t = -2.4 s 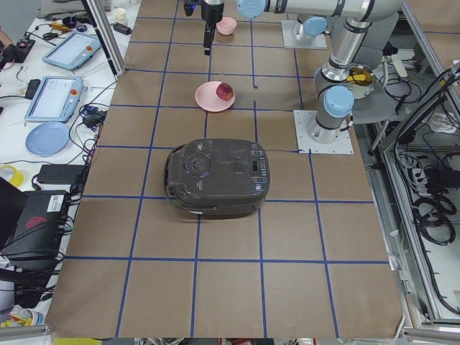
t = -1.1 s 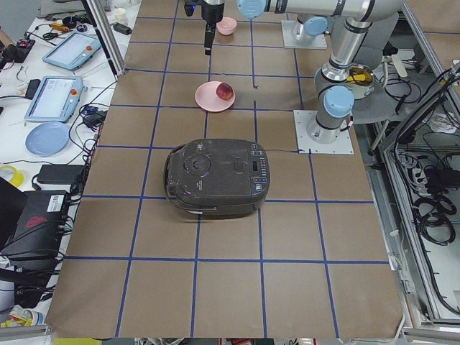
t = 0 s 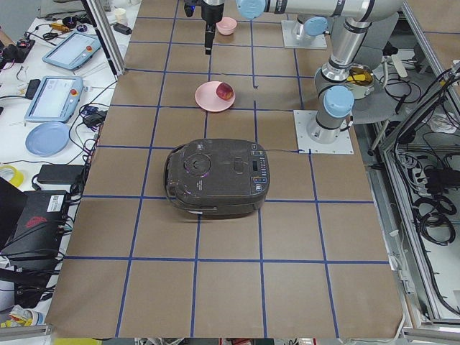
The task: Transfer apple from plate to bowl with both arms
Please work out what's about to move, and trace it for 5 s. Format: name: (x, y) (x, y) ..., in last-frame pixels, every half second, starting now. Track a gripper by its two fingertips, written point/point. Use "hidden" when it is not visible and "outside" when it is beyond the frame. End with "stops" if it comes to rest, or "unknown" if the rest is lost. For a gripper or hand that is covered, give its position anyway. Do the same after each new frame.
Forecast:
small pink bowl: (226, 26) (226, 26) (226, 26) (226, 26) (226, 26) (226, 26) (226, 26) (226, 26) (226, 30) (226, 35) (226, 41)
left gripper: (208, 55)/(208, 47) (208, 56)/(209, 48) (208, 57)/(209, 49) (209, 59)/(211, 51) (212, 62)/(214, 55) (219, 75)/(218, 68) (227, 90)/(222, 83) (229, 95)/(222, 88) stops
right gripper: outside outside outside outside outside outside (225, 21)/(224, 15) (226, 25)/(224, 19) (226, 29)/(224, 25) (226, 34)/(224, 30) (226, 39)/(224, 35)

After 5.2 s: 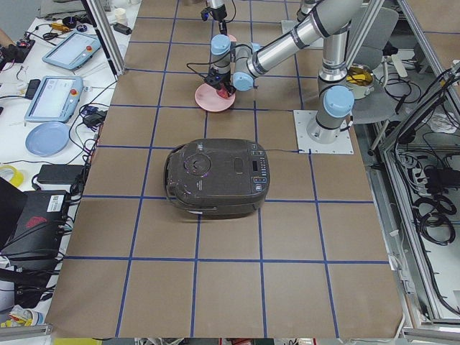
red apple: (225, 91) (220, 80) (218, 63) (216, 47) (219, 47) (223, 48) (226, 50) (226, 51) stops
small pink bowl: (226, 42) hidden hidden (229, 57) stops
left gripper: (229, 95)/(221, 89) (223, 84)/(217, 78) (220, 68)/(217, 61) (216, 53)/(216, 45) (219, 53)/(220, 45) (223, 54)/(223, 46) (226, 55)/(226, 47) (227, 56)/(227, 48) stops
right gripper: (226, 40)/(224, 37) (226, 50)/(225, 47) outside outside outside outside outside outside outside outside outside

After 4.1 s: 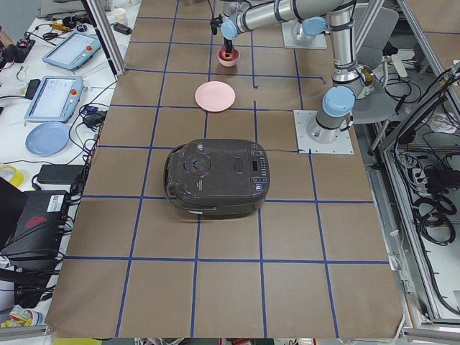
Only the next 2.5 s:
left gripper: (228, 57)/(228, 49) (227, 57)/(227, 49) (224, 59)/(224, 50) (214, 61)/(215, 52) (212, 59)/(213, 51) (210, 58)/(210, 50)

